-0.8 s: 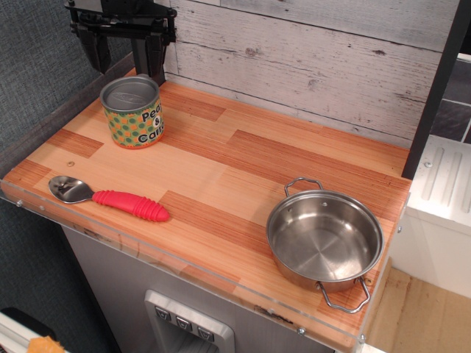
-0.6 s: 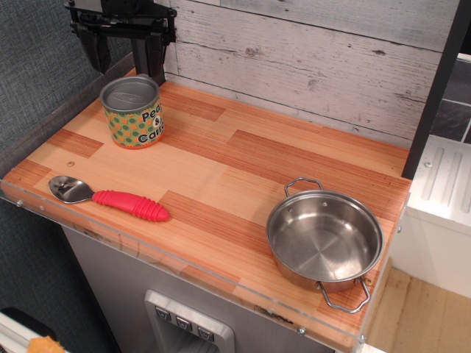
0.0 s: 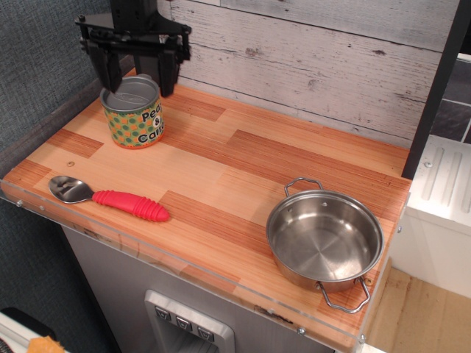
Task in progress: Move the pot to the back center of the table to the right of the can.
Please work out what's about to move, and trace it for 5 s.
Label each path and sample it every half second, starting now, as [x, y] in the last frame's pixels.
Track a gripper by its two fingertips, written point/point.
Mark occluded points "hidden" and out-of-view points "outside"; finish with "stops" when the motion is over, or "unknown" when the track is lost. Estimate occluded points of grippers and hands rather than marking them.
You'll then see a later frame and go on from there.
silver pot: [325, 242] [325, 242] [325, 242] [325, 242] [325, 242] [324, 236] [313, 210] [294, 180] [270, 149] [256, 137] [250, 138]
black robot gripper: [113, 90]/[166, 96] [138, 133]/[199, 133] [186, 194]/[251, 189] [219, 239]/[283, 234] [237, 267]/[294, 264] [246, 255]/[286, 253] [253, 229]/[274, 225] [245, 201]/[259, 196] [228, 172]/[241, 166] [217, 162]/[231, 155] [199, 165]/[230, 153]

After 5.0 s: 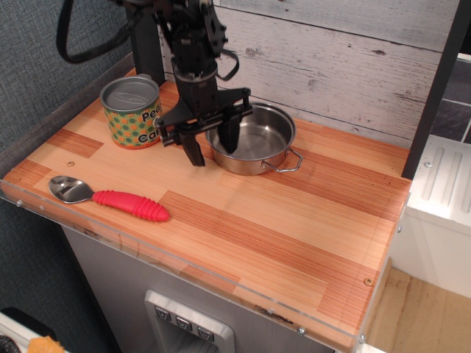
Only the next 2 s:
black robot gripper: [199, 165]/[230, 153] [188, 134]/[236, 122] [198, 115]/[257, 110] [250, 137]/[316, 138] [282, 149]/[351, 154]

